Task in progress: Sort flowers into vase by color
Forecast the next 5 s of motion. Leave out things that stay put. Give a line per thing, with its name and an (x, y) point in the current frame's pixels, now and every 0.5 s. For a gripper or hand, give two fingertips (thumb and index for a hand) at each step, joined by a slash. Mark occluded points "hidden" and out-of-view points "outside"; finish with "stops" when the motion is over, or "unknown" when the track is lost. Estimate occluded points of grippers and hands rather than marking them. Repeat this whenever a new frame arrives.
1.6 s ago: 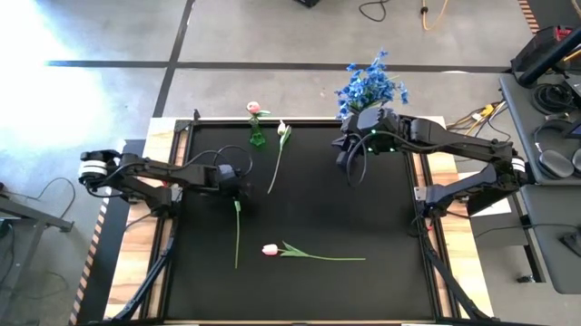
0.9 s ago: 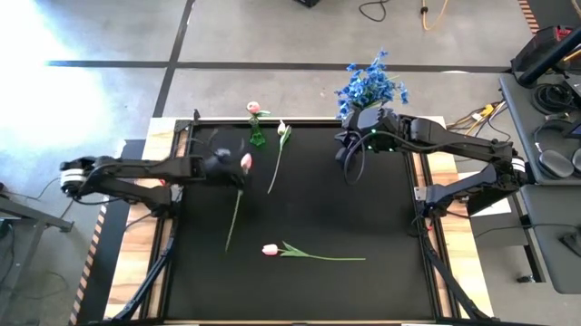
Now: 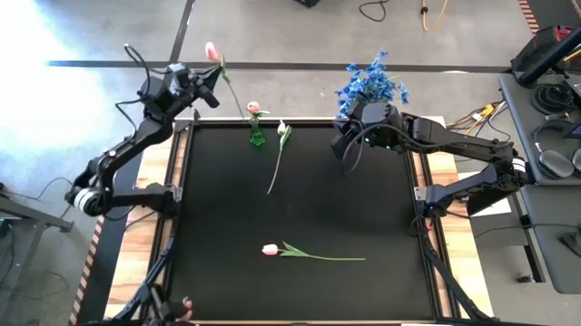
pink tulip: (225, 76) (236, 63) (239, 68) (241, 76) (241, 89) (241, 96) (246, 98) (246, 93) stops
hand on the left: (190, 313)/(187, 302) (206, 296)/(204, 284) (209, 299)/(207, 287) (211, 303)/(209, 291) (205, 310)/(202, 297) (198, 314)/(195, 302) (208, 311)/(204, 300) (202, 312)/(199, 304) outside outside outside
robot's left gripper: (222, 67)/(222, 67) (234, 54)/(234, 54) (239, 60)/(239, 60) (241, 70)/(241, 70) (239, 76)/(240, 78) (223, 85)/(228, 89) (241, 85)/(244, 87) (239, 91)/(248, 99) (229, 115)/(237, 122) (251, 164)/(257, 168) (265, 177)/(273, 180)

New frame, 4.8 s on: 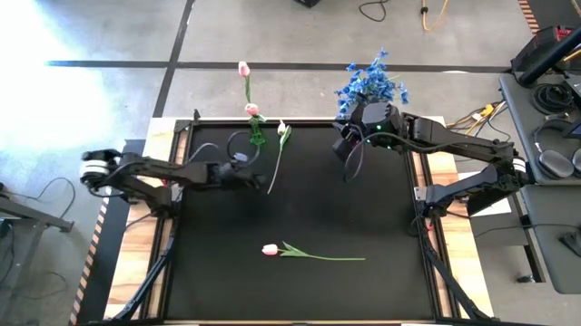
pale pink tulip: (281, 152) (281, 152) (286, 152) (292, 152) (290, 92) (291, 92) (283, 92) (274, 89) (264, 86) (259, 87) (259, 89)
robot's left gripper: (259, 175)/(265, 178) (270, 180)/(279, 184) (269, 182)/(272, 183) (273, 178)/(273, 178) (261, 142)/(261, 142) (252, 139)/(252, 139) (249, 139)/(249, 139) (229, 130)/(232, 136) (212, 128)/(215, 134) stops
robot's right gripper: (333, 123)/(335, 121) (337, 124)/(340, 121) (347, 120)/(349, 116) (346, 126)/(348, 122) (317, 123)/(319, 115) (280, 100)/(282, 92) (271, 86)/(272, 85) (277, 61)/(277, 61) (255, 77)/(255, 77) (249, 87)/(249, 87) (248, 88)/(248, 88)

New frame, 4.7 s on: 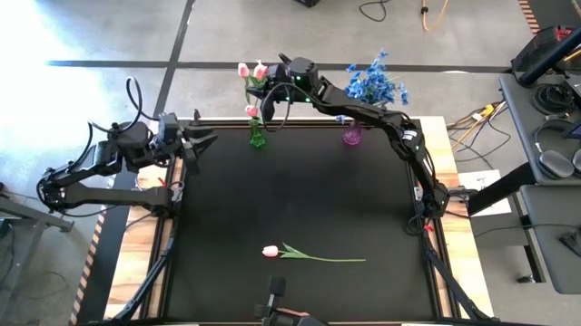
pale pink tulip: (259, 89) (259, 89) (260, 99) (262, 110) (263, 119) stops
pink tulip: (307, 254) (307, 254) (307, 254) (307, 254) (307, 254) (307, 254) (307, 254) (307, 254) (307, 254) (294, 238) (262, 198)
hand on the right: (271, 321)/(277, 310) (271, 322)/(278, 312) (275, 322)/(283, 311) (279, 321)/(288, 310) (282, 321)/(292, 309) (282, 321)/(296, 311) outside outside outside outside outside
robot's left gripper: (213, 130)/(217, 136) (214, 131)/(217, 136) (214, 131)/(217, 137) (216, 132)/(219, 137) (216, 133)/(219, 139) (215, 133)/(219, 139) (226, 142)/(226, 143) (228, 152)/(228, 152) (224, 151)/(224, 151) (216, 151)/(216, 151) (188, 151)/(188, 151)
robot's right gripper: (248, 88)/(248, 88) (249, 89)/(249, 89) (250, 88)/(250, 88) (251, 101)/(255, 95) (256, 100)/(260, 92) (260, 92)/(266, 80) (297, 128)/(297, 128) (305, 230)/(306, 222) (289, 260)/(290, 247) (285, 256)/(285, 248) (264, 240)/(265, 240)

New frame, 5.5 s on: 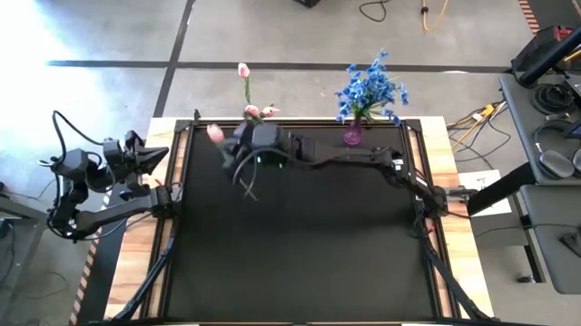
pink tulip: (230, 158) (241, 91) (251, 73) (251, 76) (251, 86) (250, 94) (251, 95) (256, 99) (258, 100) (258, 99) (254, 96)
hand on the right: outside outside (249, 314)/(251, 304) (249, 306)/(251, 296) (249, 308)/(259, 300) (250, 308)/(266, 303) (256, 312)/(273, 309) outside outside outside outside
robot's left gripper: (171, 150)/(171, 150) (168, 143)/(168, 143) (167, 139)/(167, 139) (166, 138)/(166, 138) (166, 138)/(166, 138) (166, 138)/(166, 138) (167, 140)/(167, 140) (167, 140)/(167, 140) (168, 141)/(168, 141) (200, 161)/(200, 161) (230, 156)/(230, 156)
robot's right gripper: (223, 147)/(223, 146) (235, 72)/(235, 72) (250, 51)/(250, 51) (248, 58)/(248, 58) (244, 70)/(244, 69) (244, 78)/(245, 76) (245, 78)/(252, 72) (252, 88)/(258, 84) (260, 88)/(270, 81) (273, 118)/(274, 116) (277, 158)/(277, 158)

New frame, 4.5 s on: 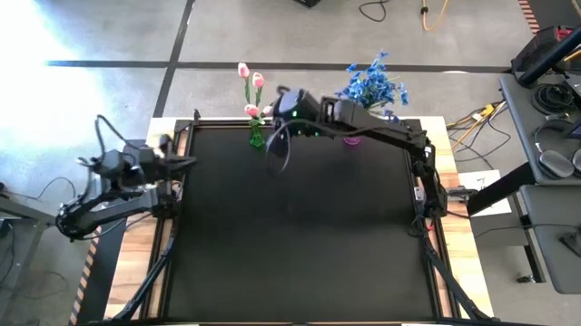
robot's left gripper: (200, 161)/(200, 161) (230, 156)/(230, 156) (246, 150)/(246, 150) (238, 161)/(238, 161) (222, 163)/(222, 163) (228, 166)/(228, 166) (233, 172)/(233, 172) stops
robot's right gripper: (273, 118)/(274, 116) (277, 158)/(277, 158) (328, 167)/(328, 167) (357, 164)/(357, 164) (380, 157)/(380, 157) (369, 166)/(369, 166) (371, 161)/(371, 161) stops

